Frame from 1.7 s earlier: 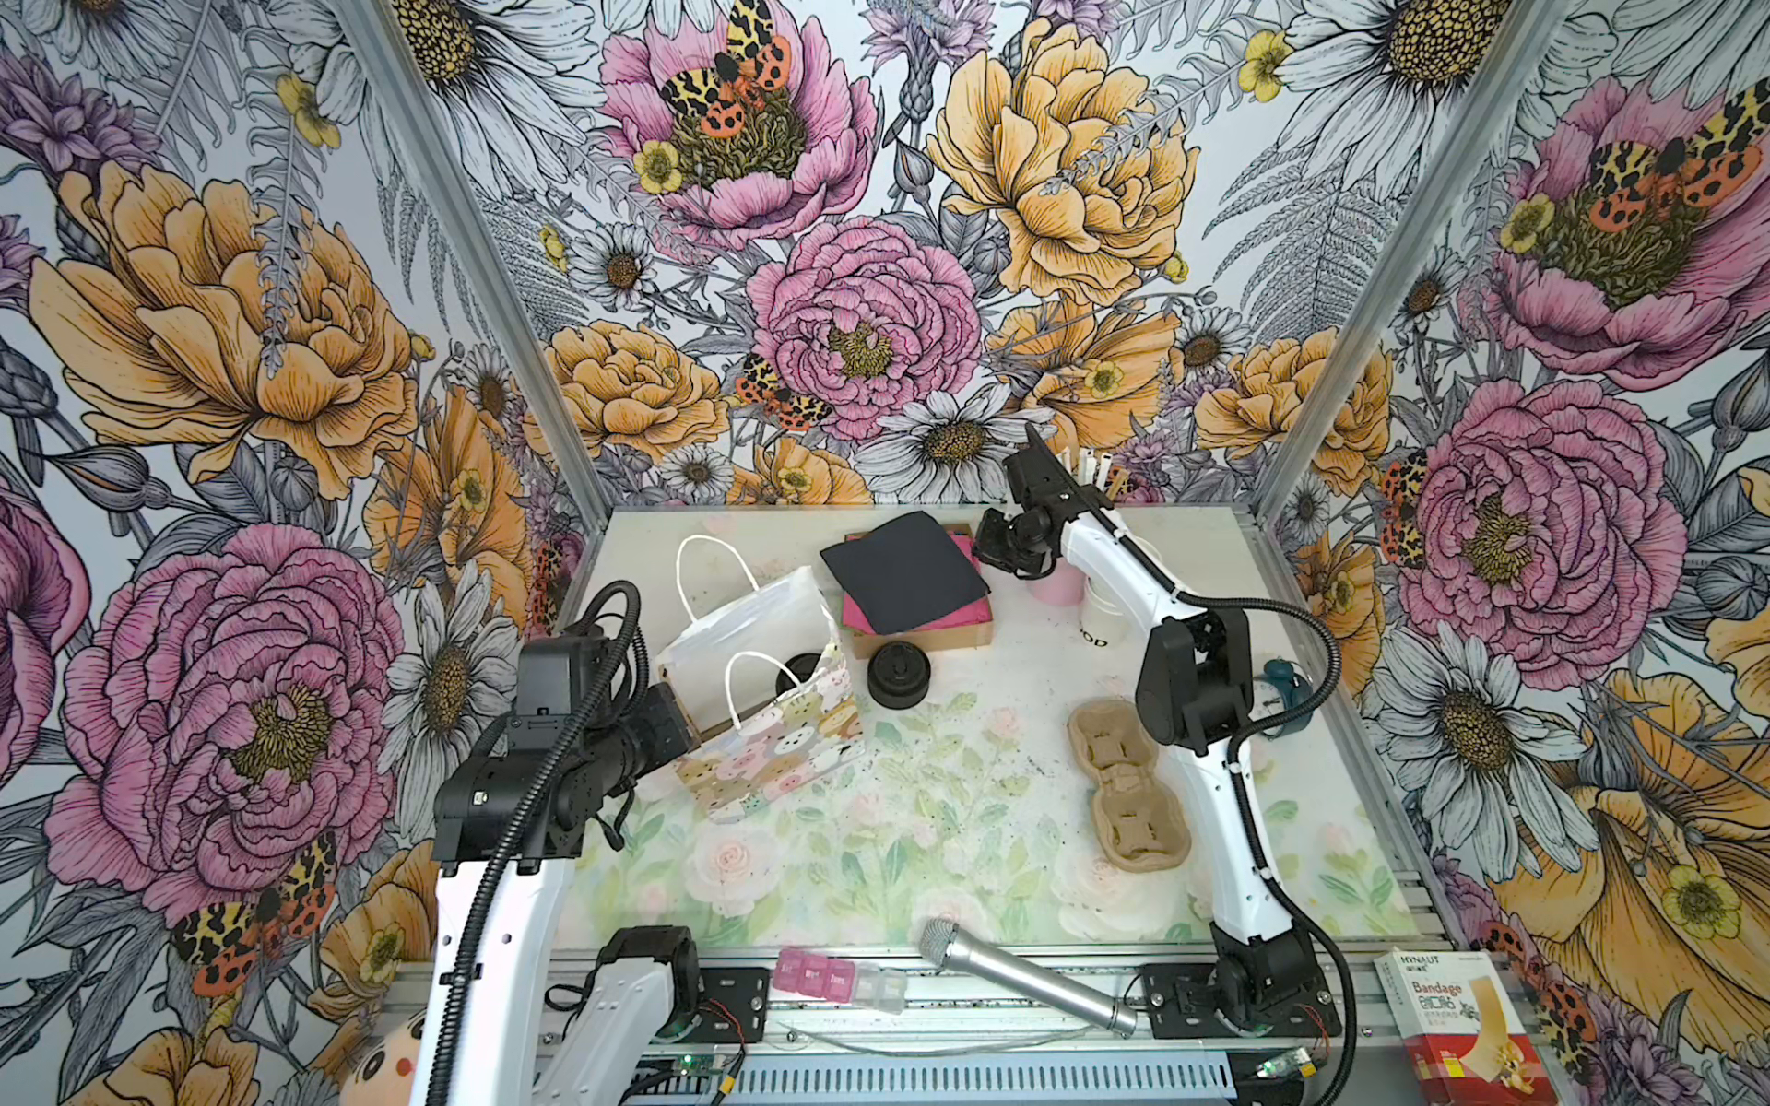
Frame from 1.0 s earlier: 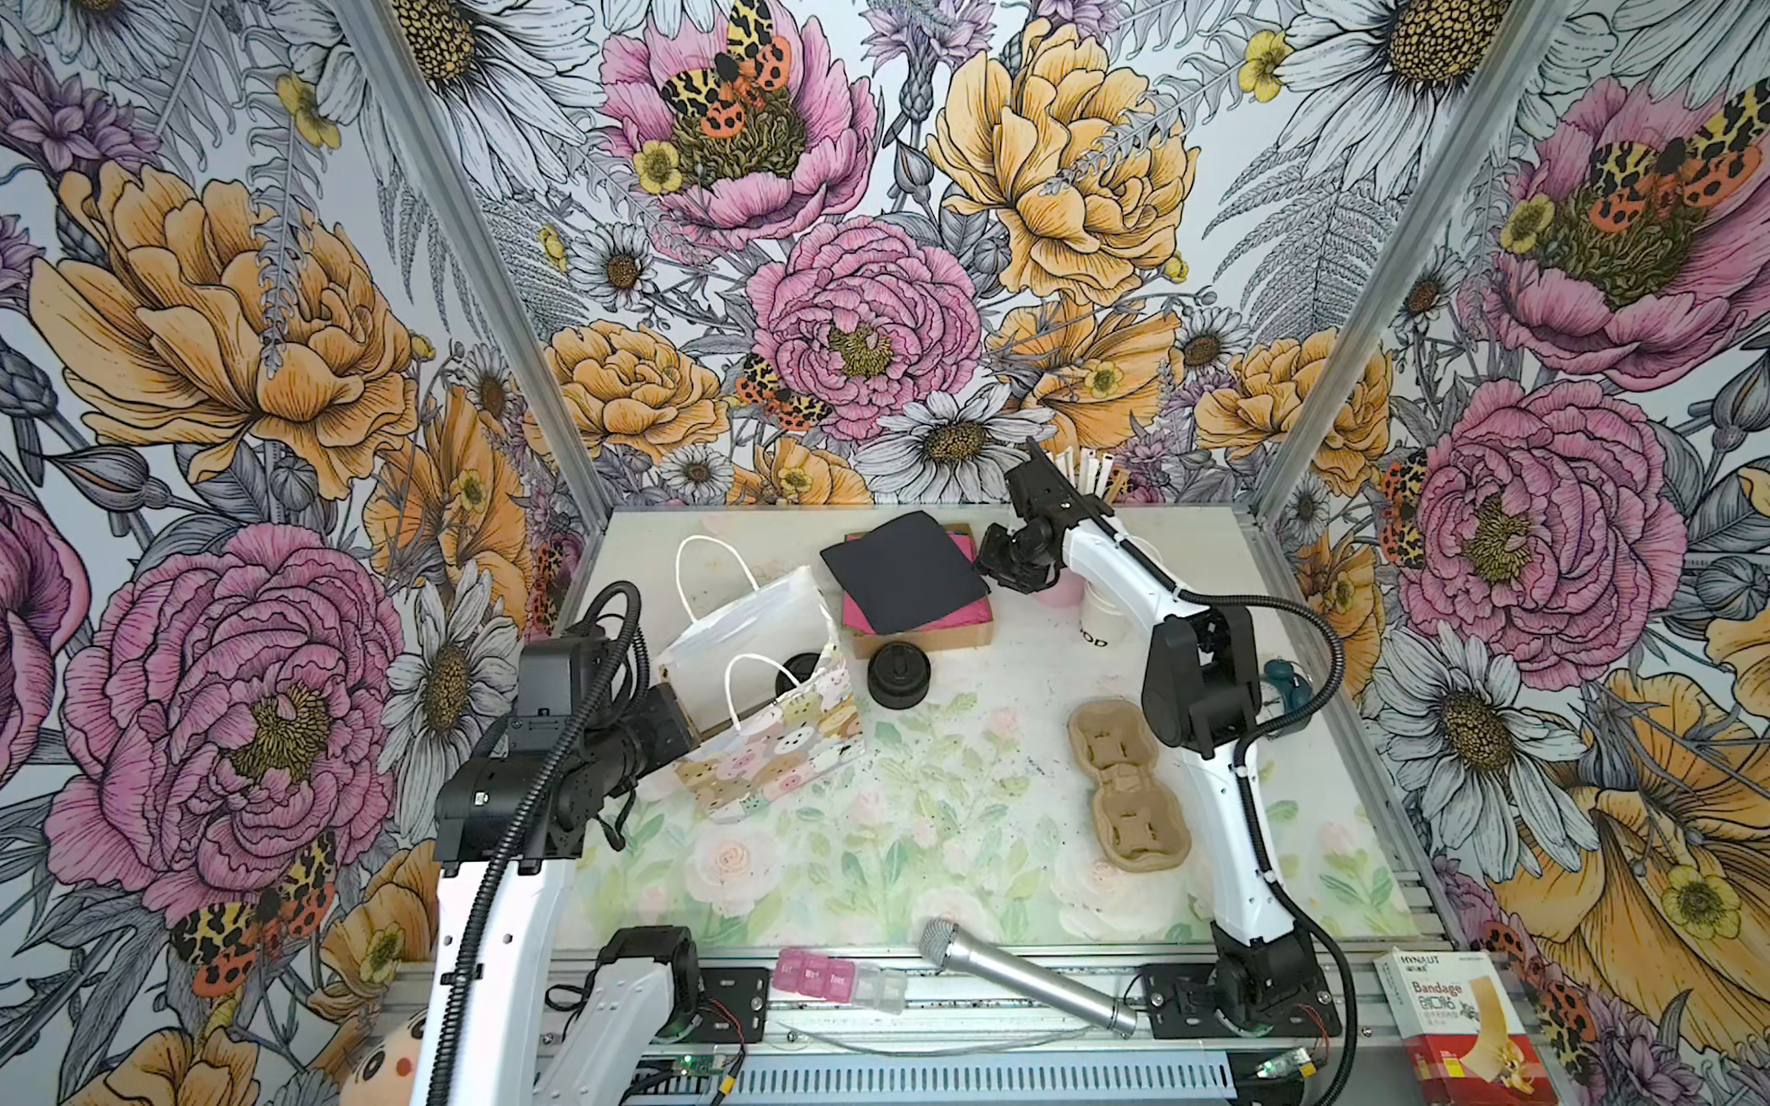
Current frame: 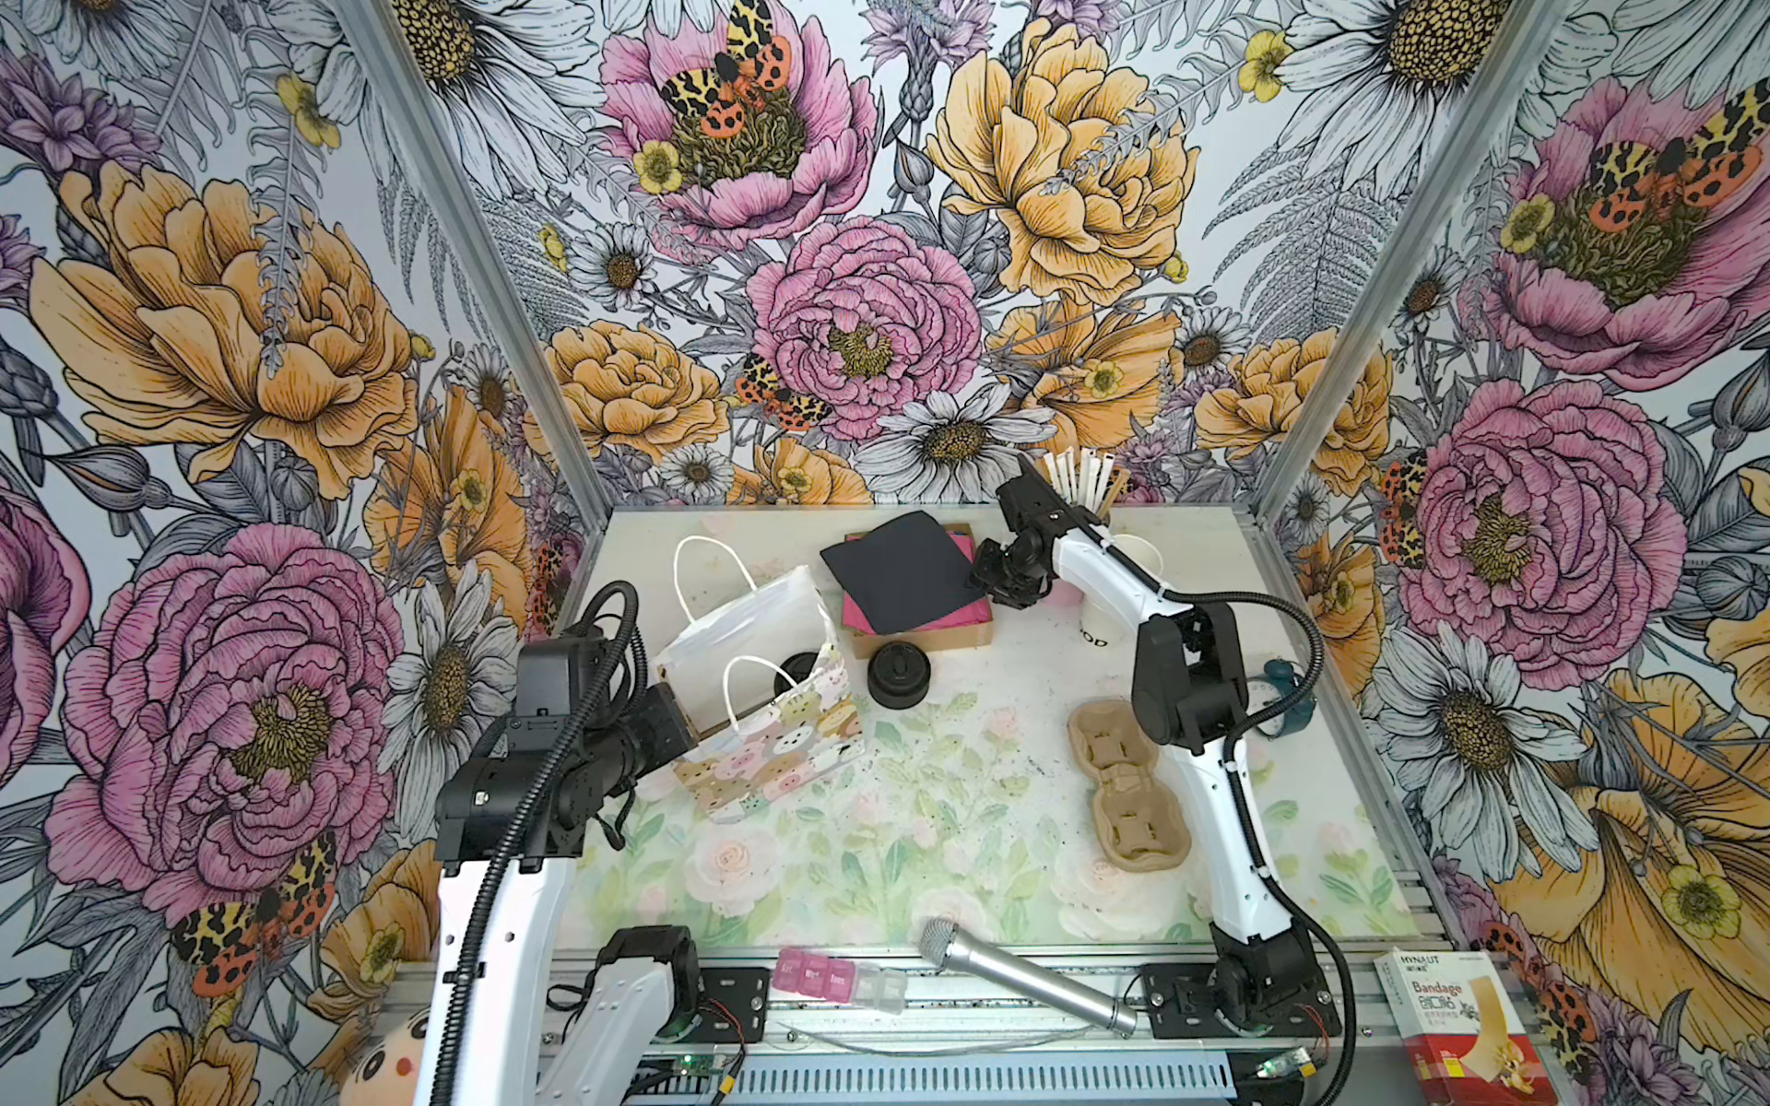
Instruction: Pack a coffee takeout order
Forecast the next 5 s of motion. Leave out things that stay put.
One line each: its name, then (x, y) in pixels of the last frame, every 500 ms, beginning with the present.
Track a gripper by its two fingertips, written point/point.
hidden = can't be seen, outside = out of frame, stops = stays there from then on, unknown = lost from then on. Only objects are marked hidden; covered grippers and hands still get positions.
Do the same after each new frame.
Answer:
black napkin: (902, 570) (902, 570) (902, 570) (899, 567) (923, 531) (935, 476) (890, 453) (828, 505) (807, 544) (786, 583) (764, 615)
right gripper: (976, 553)/(971, 581) (971, 564)/(968, 578) (968, 564)/(968, 572) (962, 547)/(965, 556) (952, 488)/(955, 497) (950, 424)/(953, 432) (904, 388)/(907, 396) (833, 421)/(836, 429) (807, 465)/(810, 473) (781, 509)/(784, 518) (754, 549)/(757, 558)

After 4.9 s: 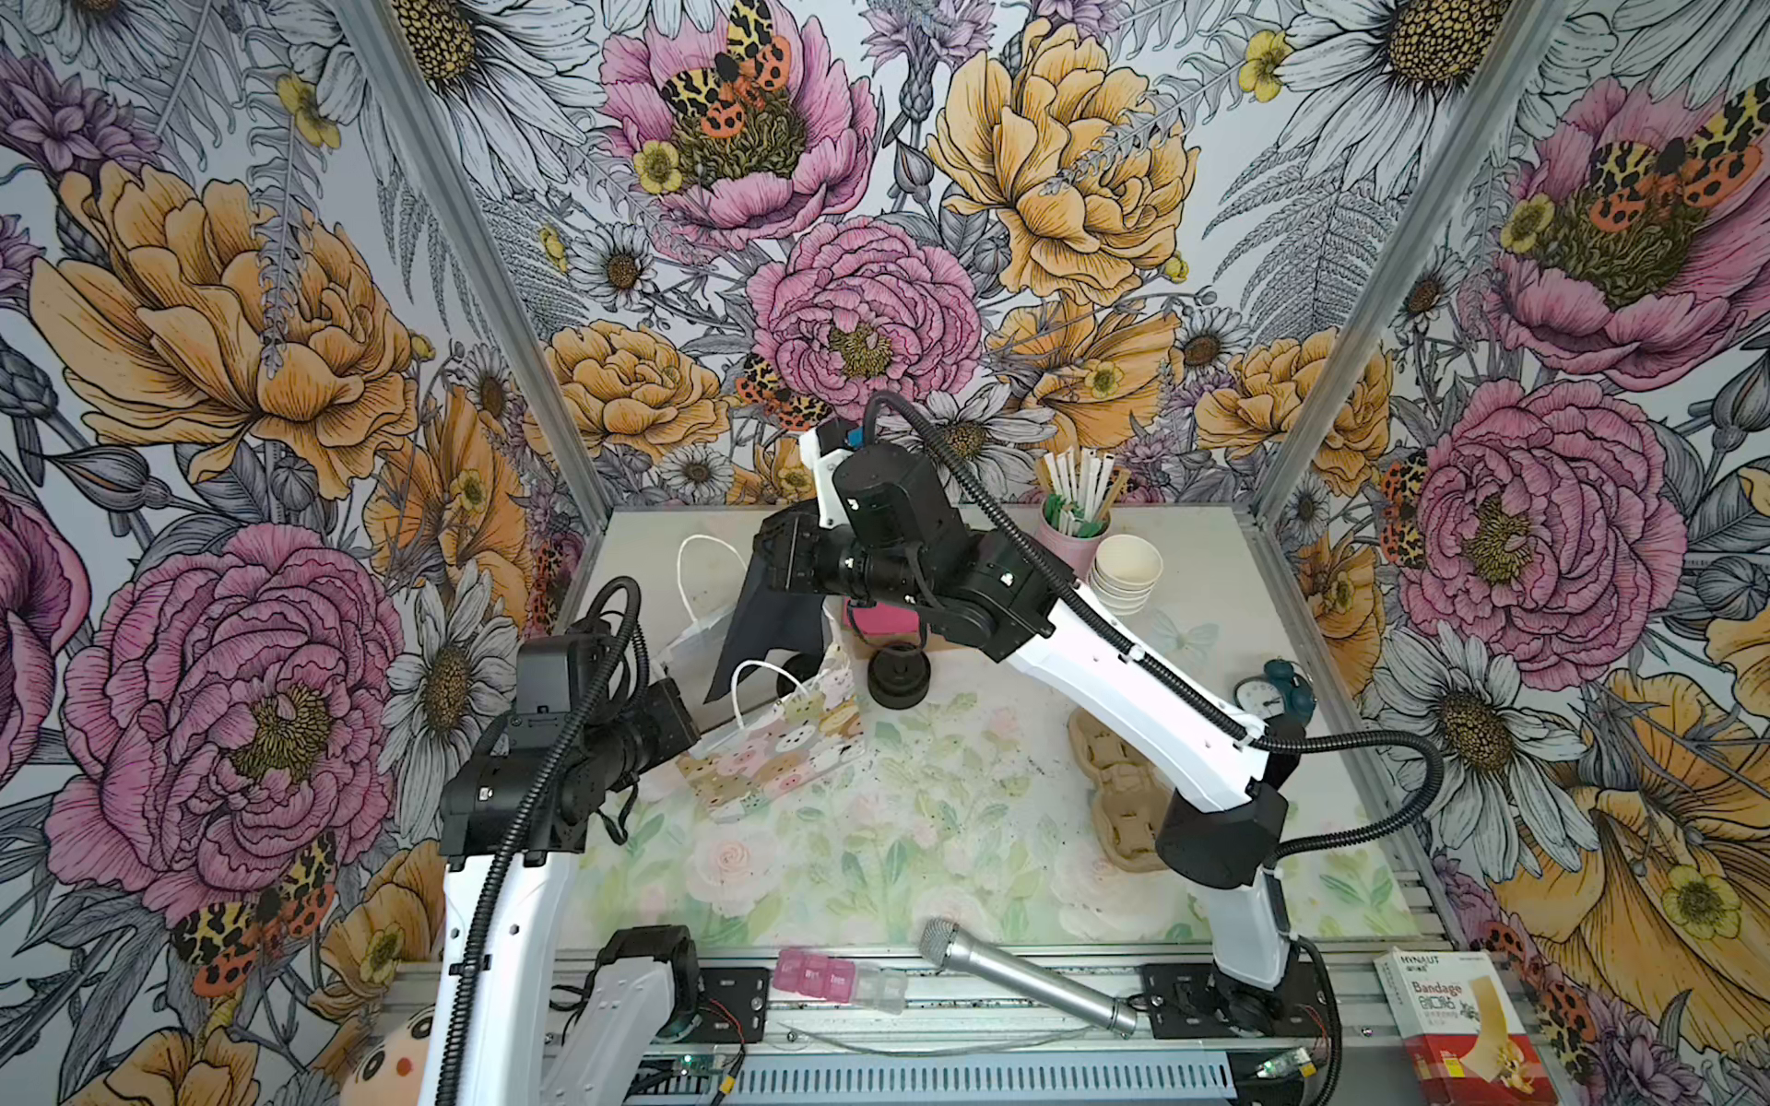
black napkin: (769, 614) (746, 621) (724, 629) (729, 625) (734, 620) (736, 620) (737, 636) (738, 651) stops
right gripper: (761, 545)/(763, 553) (727, 569)/(729, 577) (693, 592)/(696, 601) (723, 564)/(726, 572) (747, 538)/(750, 546) (758, 531)/(761, 539) (760, 574)/(764, 582) (762, 616)/(767, 624) (762, 639)/(769, 650) (768, 622)/(785, 646) (762, 586)/(793, 626)

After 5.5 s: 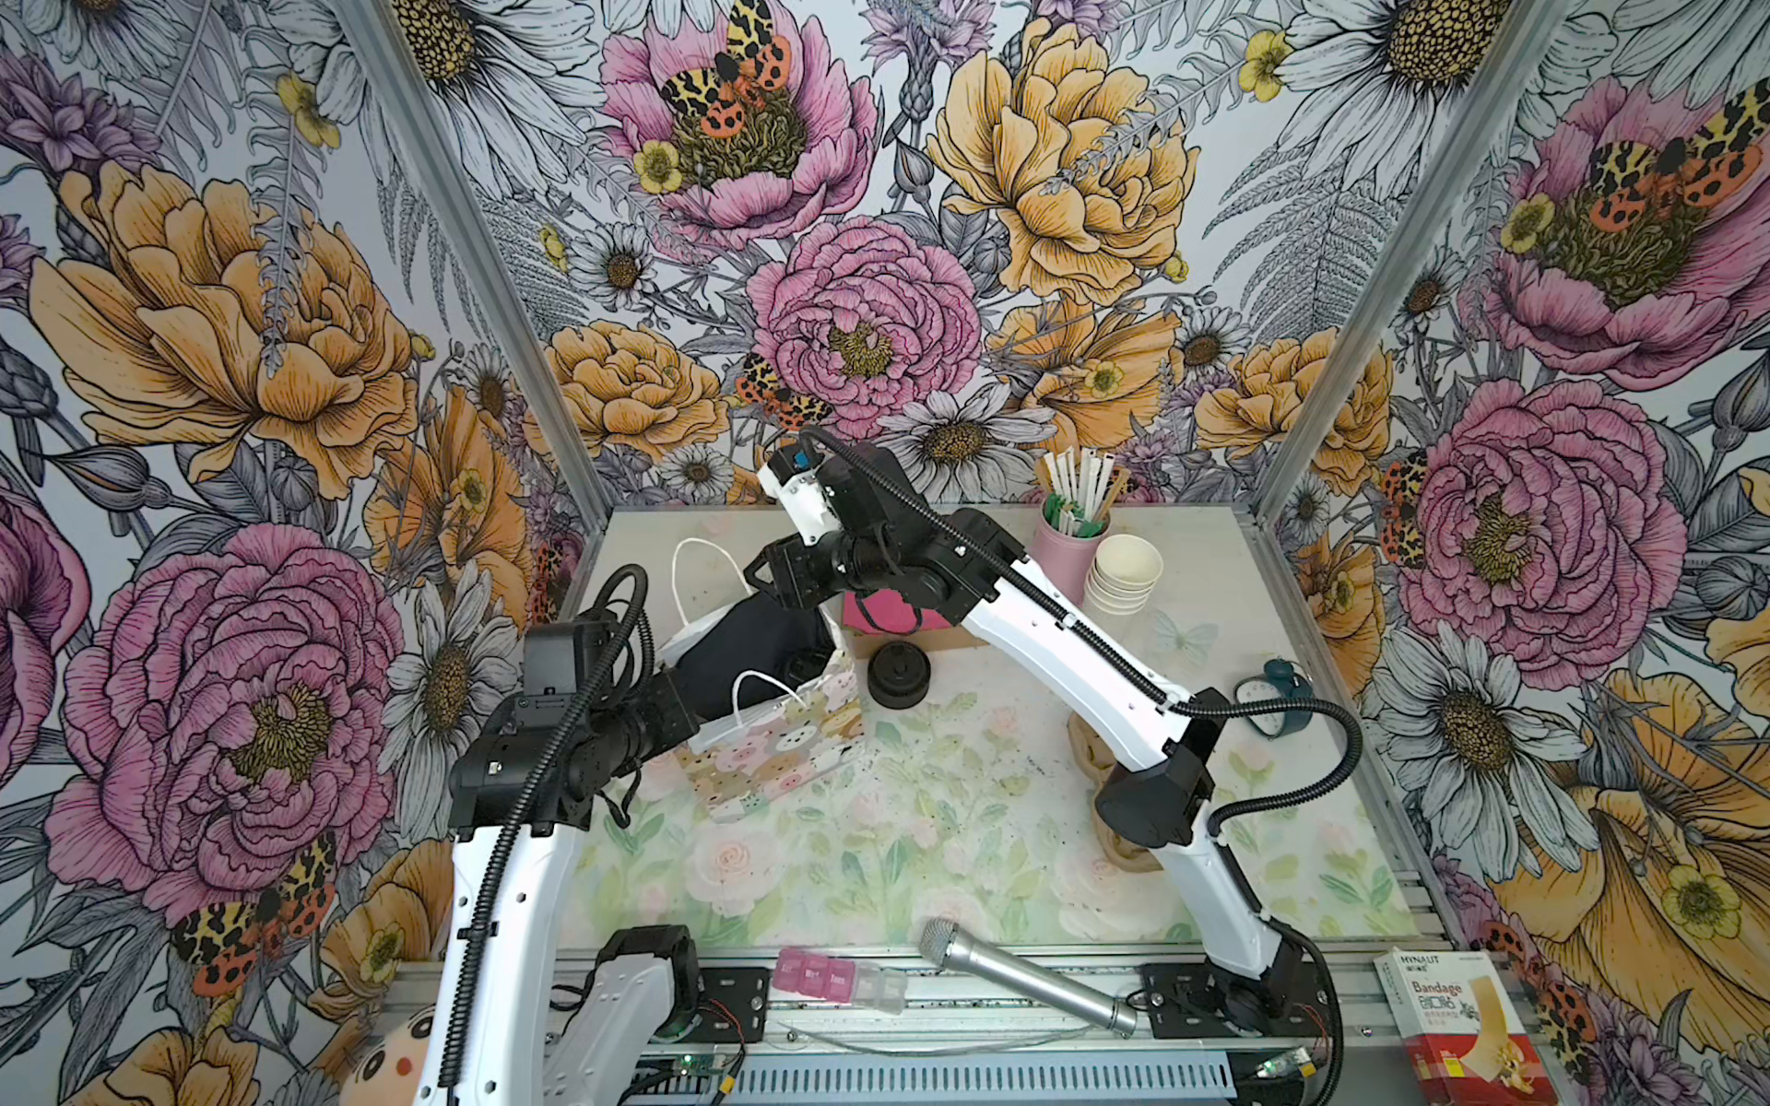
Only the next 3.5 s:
black napkin: (749, 653) (749, 653) (752, 650) (752, 647) (752, 647) (752, 647) (759, 643) (794, 626)
patterned paper gift bag: (761, 697) (761, 697) (761, 694) (761, 694) (761, 694) (761, 694) (767, 690) (795, 673)
left gripper: (694, 722)/(700, 730) (694, 722)/(700, 730) (680, 702)/(708, 730) (655, 633)/(689, 680) (582, 601)/(617, 650) (556, 661)/(598, 697) (600, 708)/(650, 717) (636, 692)/(690, 692)
right gripper: (744, 572)/(777, 606) (766, 594)/(794, 628) (766, 594)/(794, 628) (769, 528)/(796, 564) (930, 480)/(939, 520) (1091, 576)/(1087, 618) (1147, 647)/(1139, 684) (1147, 651)/(1138, 692)

